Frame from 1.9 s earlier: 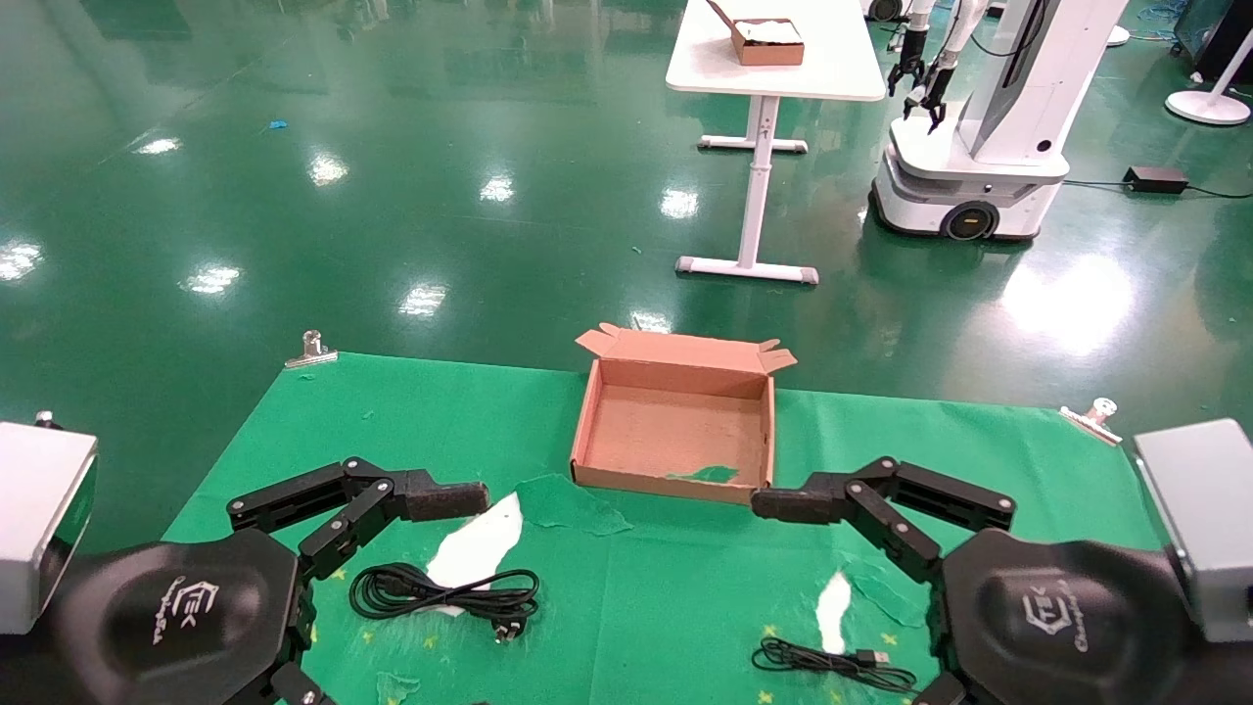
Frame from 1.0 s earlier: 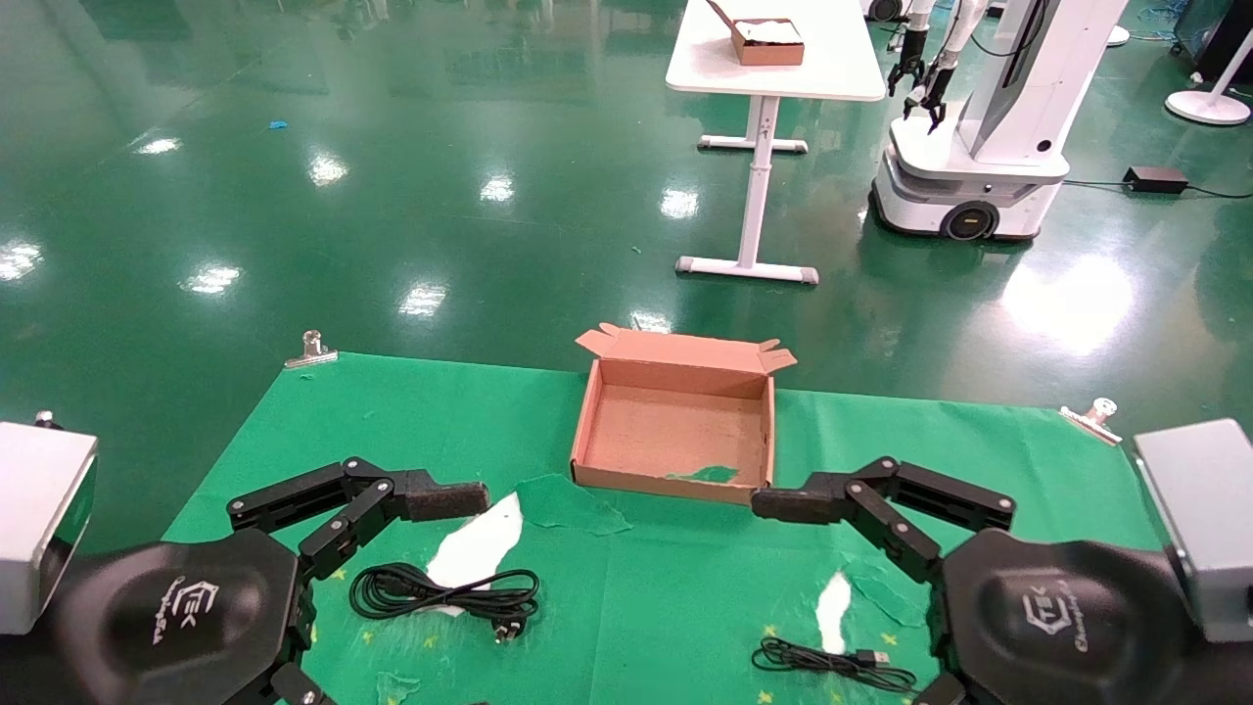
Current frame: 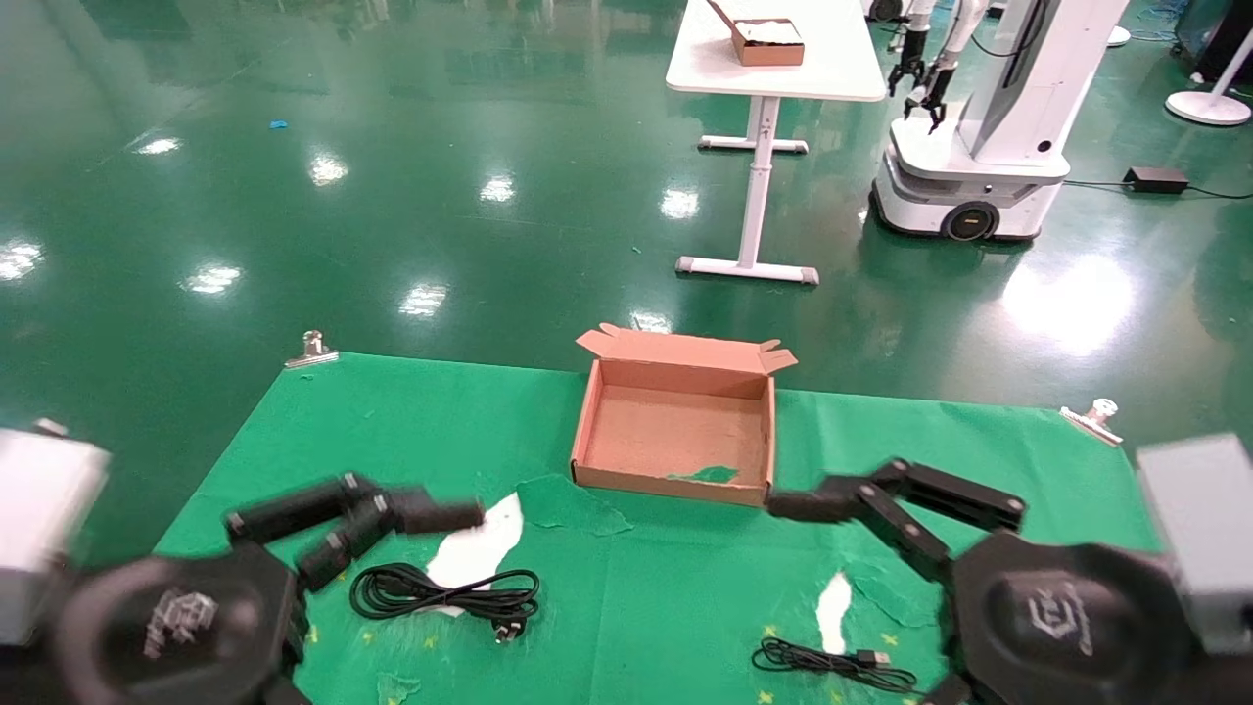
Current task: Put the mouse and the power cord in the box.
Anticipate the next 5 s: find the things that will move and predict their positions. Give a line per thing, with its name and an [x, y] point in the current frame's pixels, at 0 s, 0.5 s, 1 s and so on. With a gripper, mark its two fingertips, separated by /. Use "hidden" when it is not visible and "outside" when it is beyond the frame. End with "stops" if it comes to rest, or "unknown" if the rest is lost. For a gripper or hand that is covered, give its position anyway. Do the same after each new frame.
black coiled power cord: [446, 595] [446, 595] [446, 595] [446, 595] [446, 595] [446, 595] [446, 595] [448, 591] [448, 579] [473, 538] [567, 453]
black wired mouse: [916, 664] [916, 664] [916, 664] [916, 664] [916, 664] [916, 664] [916, 664] [916, 661] [916, 653] [928, 609] [937, 516]
robot's left gripper: outside/[487, 596] outside/[447, 630] [444, 681]/[446, 590] [446, 614]/[451, 539] [447, 609]/[453, 536] [447, 609]/[453, 536] [447, 608]/[453, 537] [450, 601]/[455, 544] [454, 588]/[457, 560] [467, 566]/[468, 555] [572, 436]/[573, 426]
robot's right gripper: [783, 673]/[796, 523] [823, 652]/[834, 536] [831, 648]/[842, 535] [862, 635]/[875, 529] [864, 657]/[873, 564] [823, 651]/[827, 571] [819, 658]/[823, 580] [816, 650]/[819, 584] [811, 633]/[813, 599] [812, 589]/[813, 580] [855, 412]/[857, 408]

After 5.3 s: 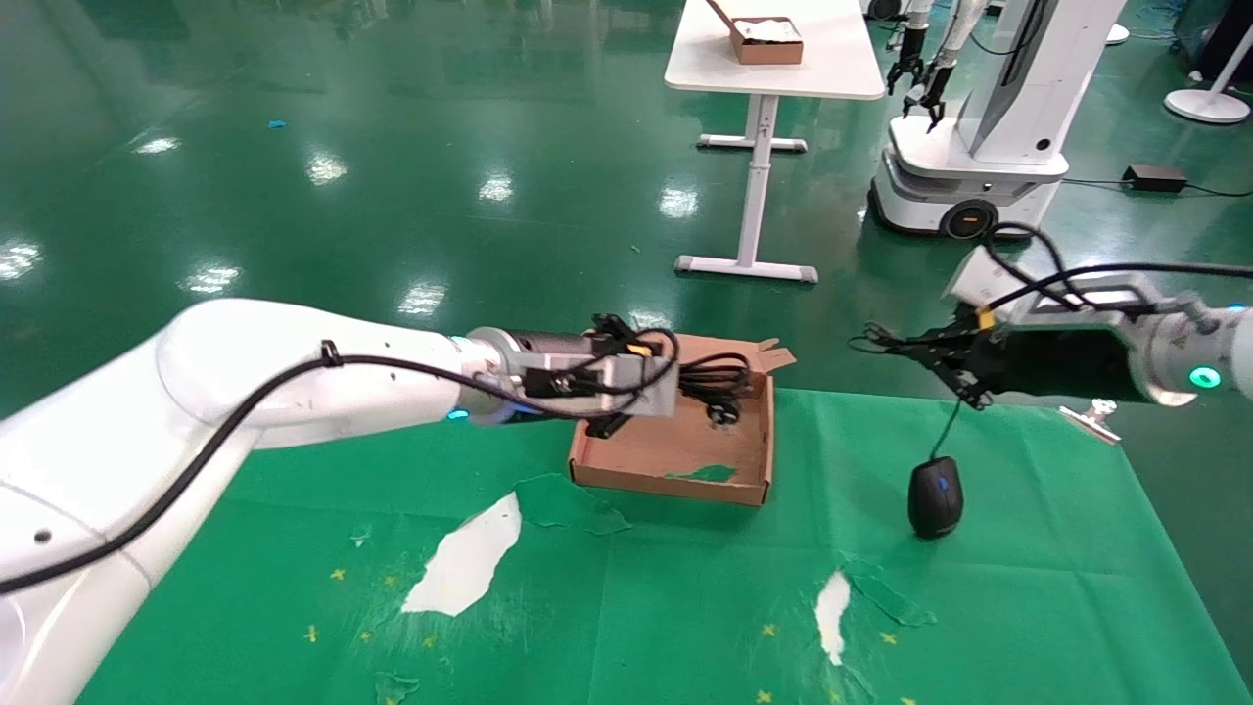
black coiled power cord: [671, 380] [696, 409] [689, 448] stops
black wired mouse: [932, 439] [932, 347] [842, 306] [744, 354] [648, 419] [652, 445] stops
robot's left gripper: [648, 395]/[650, 385] [679, 397]/[681, 385] [547, 366]/[550, 339] [383, 379]/[383, 323] [376, 392]/[375, 318] [375, 393]/[374, 317] [376, 393]/[375, 317] [376, 393]/[375, 317] [421, 444]/[414, 368] [500, 524]/[484, 443] [542, 573]/[521, 479]
robot's right gripper: [907, 354]/[909, 351] [922, 282]/[924, 278] [820, 202]/[822, 199] [660, 262]/[662, 258] [650, 344]/[651, 341] [655, 347]/[658, 339] [651, 359]/[666, 332] [660, 377]/[696, 326] [687, 411]/[730, 338] [726, 514]/[758, 404] [763, 670]/[774, 503]

